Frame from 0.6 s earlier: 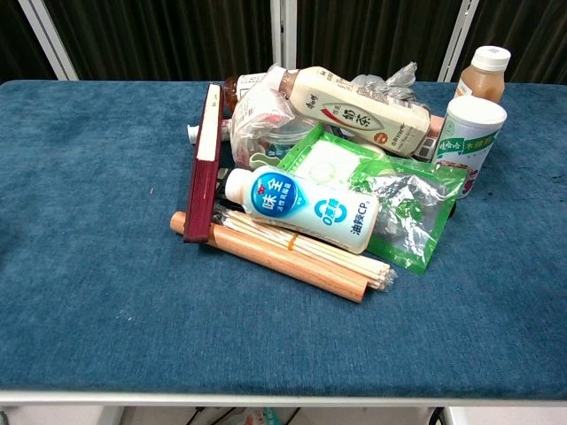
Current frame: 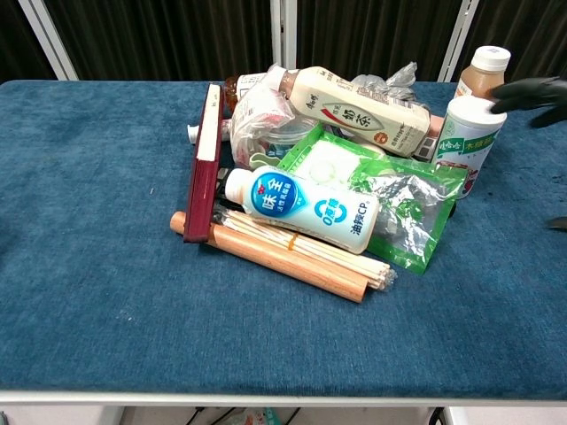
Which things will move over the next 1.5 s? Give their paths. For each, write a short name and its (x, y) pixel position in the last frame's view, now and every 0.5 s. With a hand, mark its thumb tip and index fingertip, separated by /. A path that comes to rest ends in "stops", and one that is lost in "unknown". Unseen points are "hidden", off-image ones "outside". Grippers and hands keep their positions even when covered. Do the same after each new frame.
white and blue drink bottle: (304, 207) (304, 207) (262, 170) (211, 123)
green plastic pouch: (376, 191) (376, 191) (369, 194) (360, 198)
right robot hand: (547, 224)/(492, 110) (346, 239)/(319, 148) (266, 202)/(238, 122) (216, 153)/(180, 79)

